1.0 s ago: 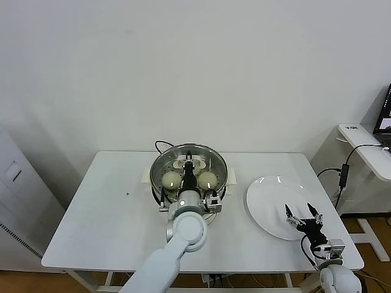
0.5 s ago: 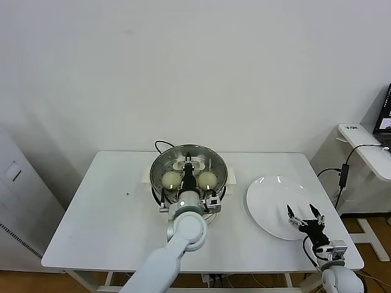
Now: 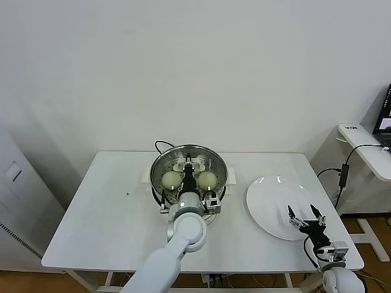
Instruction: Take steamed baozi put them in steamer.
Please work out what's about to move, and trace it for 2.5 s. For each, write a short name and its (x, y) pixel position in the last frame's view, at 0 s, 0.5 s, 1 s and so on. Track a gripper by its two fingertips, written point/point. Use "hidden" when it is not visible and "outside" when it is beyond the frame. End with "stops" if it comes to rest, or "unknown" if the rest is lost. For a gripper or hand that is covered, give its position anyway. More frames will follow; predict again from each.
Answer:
robot's left gripper: (187, 156)/(187, 157) (181, 153)/(184, 164) (155, 148)/(175, 167) (113, 153)/(138, 159) (97, 170)/(120, 172) (99, 182)/(121, 184)
robot's right gripper: (313, 204)/(292, 204) (312, 203)/(291, 203) (312, 195)/(290, 195) (310, 186)/(288, 186) (315, 188)/(292, 187) (315, 192)/(292, 190)

